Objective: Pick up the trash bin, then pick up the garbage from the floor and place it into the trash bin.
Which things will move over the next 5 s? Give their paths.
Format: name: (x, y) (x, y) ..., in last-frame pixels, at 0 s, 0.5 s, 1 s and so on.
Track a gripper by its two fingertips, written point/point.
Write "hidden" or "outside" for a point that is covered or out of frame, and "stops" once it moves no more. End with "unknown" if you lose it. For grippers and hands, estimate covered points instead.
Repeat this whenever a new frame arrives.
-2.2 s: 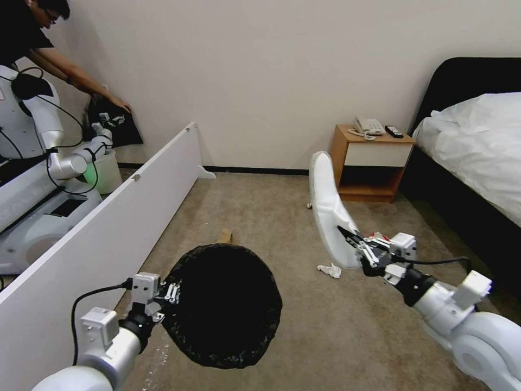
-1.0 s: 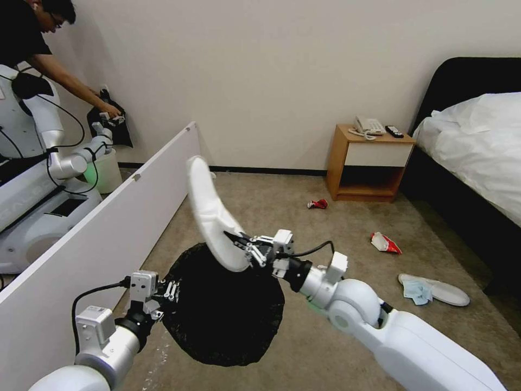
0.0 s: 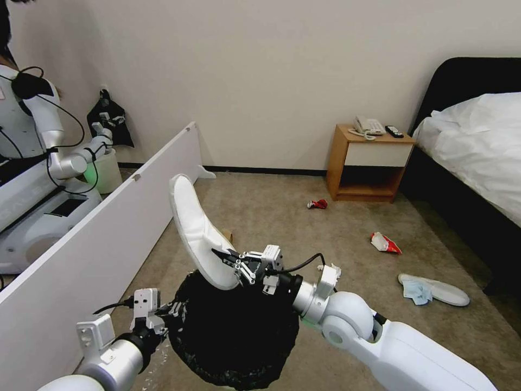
white slipper: (202, 235) (205, 240) (201, 246) (193, 253) (203, 259) (220, 299) (227, 324) (228, 324) (229, 323) (231, 324) (233, 326)
robot's right gripper: (216, 253)/(216, 253) (219, 258)/(219, 258) (219, 260)/(218, 260) (210, 272)/(210, 272) (221, 277)/(221, 277) (233, 274)/(223, 290) (246, 268)/(224, 304) (311, 222)/(283, 247) (403, 226)/(364, 237) (476, 271)/(424, 273) (481, 284)/(427, 289)

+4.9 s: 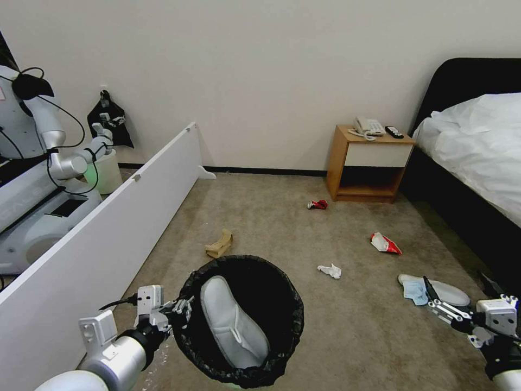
trash bin with black liner: (239, 321) (237, 327) (233, 325) (227, 319) stops
white slipper: (234, 324) (231, 332) (228, 328) (222, 322) stops
light blue face mask: (418, 292) (418, 292) (418, 292) (418, 292) (418, 292) (419, 295) (422, 300) (427, 308) (434, 318) (445, 334) (456, 352)
black plastic bag: (110, 122) (110, 122) (110, 122) (110, 122) (110, 122) (109, 123) (106, 125) (103, 127) (100, 129) (95, 132) (90, 135)
robot's left gripper: (194, 295)/(196, 295) (194, 300)/(196, 300) (188, 300)/(190, 300) (183, 294)/(184, 294) stops
robot's right gripper: (481, 278)/(427, 282) (496, 295)/(439, 295) (498, 300)/(441, 297) (491, 300)/(436, 297) (492, 302)/(437, 298) (490, 309)/(435, 304) (491, 334)/(437, 328) (488, 342)/(435, 337) (489, 340)/(435, 335) stops

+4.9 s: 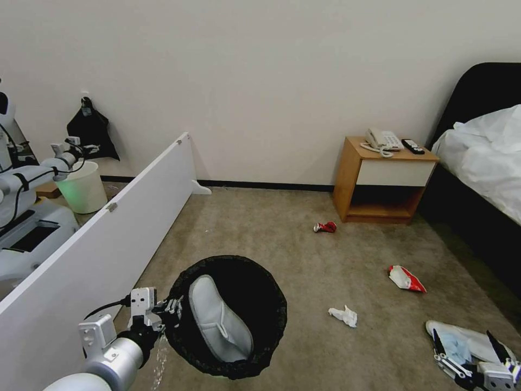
trash bin with black liner: (225, 317) (226, 316) (224, 318) (220, 322) (218, 324) (218, 325) (217, 326) (215, 326) (213, 328) (212, 330) (212, 333)
white slipper: (220, 321) (220, 320) (218, 322) (214, 326) (212, 328) (211, 329) (210, 330) (208, 330) (206, 332) (205, 334) (204, 337)
light blue face mask: (453, 348) (467, 369) (473, 379) stops
black plastic bag: (91, 134) (84, 138) stops
robot's left gripper: (182, 292)/(184, 292) (183, 292)/(184, 292) (183, 292)/(184, 291) (176, 298)/(177, 297) (175, 299)/(177, 299) (175, 299)/(177, 299) (173, 301)/(175, 301) (172, 301)/(174, 301) (169, 303)/(171, 303) (168, 305)/(170, 305) (167, 308)/(168, 307)
robot's right gripper: (490, 338)/(436, 334) (489, 336)/(435, 333) (489, 331)/(434, 328) (489, 329)/(434, 327) (507, 350)/(451, 345) (503, 375)/(451, 362) outside/(467, 379) outside/(487, 390) outside outside/(474, 384) outside/(472, 385)

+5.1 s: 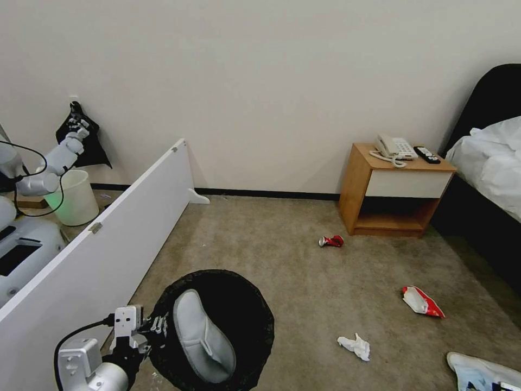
trash bin with black liner: (212, 333) (210, 334) (210, 334) (210, 334) (211, 333) (214, 331) (215, 331) (227, 330) (242, 330) (248, 329) (250, 328)
white slipper: (204, 338) (202, 339) (202, 340) (202, 340) (203, 338) (206, 336) (207, 335) (217, 334) (230, 332) (235, 330) (238, 329)
light blue face mask: (474, 380) (474, 380) (476, 381) (479, 382) (483, 382) (501, 363) (465, 280) (403, 224) (350, 214) (309, 229) (274, 244)
robot's left gripper: (166, 308)/(168, 308) (165, 309)/(167, 309) (165, 309)/(167, 309) (165, 310)/(167, 309) (165, 309)/(167, 309) (168, 307)/(170, 306) (171, 304)/(173, 304) (187, 294)/(189, 294) (208, 292)/(210, 293) (214, 285)/(215, 286) (215, 289)/(216, 290)
robot's right gripper: outside/(471, 386) outside/(457, 379) (491, 386)/(453, 371) (492, 389)/(475, 382) (487, 387)/(486, 387) (507, 371)/(506, 371) (473, 274)/(473, 274) (396, 213)/(396, 213) (361, 205)/(360, 206) (316, 222)/(316, 223) (267, 251)/(267, 251)

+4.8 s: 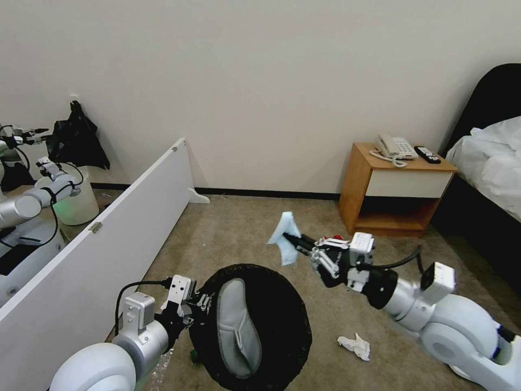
light blue face mask: (285, 238) (258, 254) (232, 270) (261, 277) (270, 278) (276, 295) (277, 309) (281, 316) (288, 317) (292, 315) (294, 314)
robot's right gripper: (286, 238)/(286, 238) (242, 251)/(242, 251) (240, 264)/(237, 273) (268, 269)/(257, 304) (278, 271)/(264, 323) (289, 287)/(274, 335) (290, 301)/(271, 342) (289, 310)/(270, 353) (294, 313)/(274, 352) (303, 308)/(280, 342) (308, 303)/(284, 335)

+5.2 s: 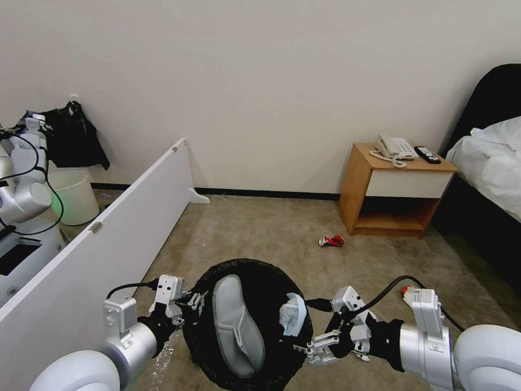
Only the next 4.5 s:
light blue face mask: (293, 314) (269, 339) (264, 344) stops
black plastic bag: (65, 140) (62, 148) (61, 161) (61, 171) (62, 175) (62, 177) (62, 181) (64, 185) stops
robot's right gripper: (307, 304)/(283, 339) (306, 293)/(282, 331) (311, 269)/(285, 306) (399, 227)/(360, 248) (461, 259)/(417, 270) (495, 306)/(451, 313) outside/(477, 350) outside/(483, 370) outside/(492, 380) outside/(481, 370)

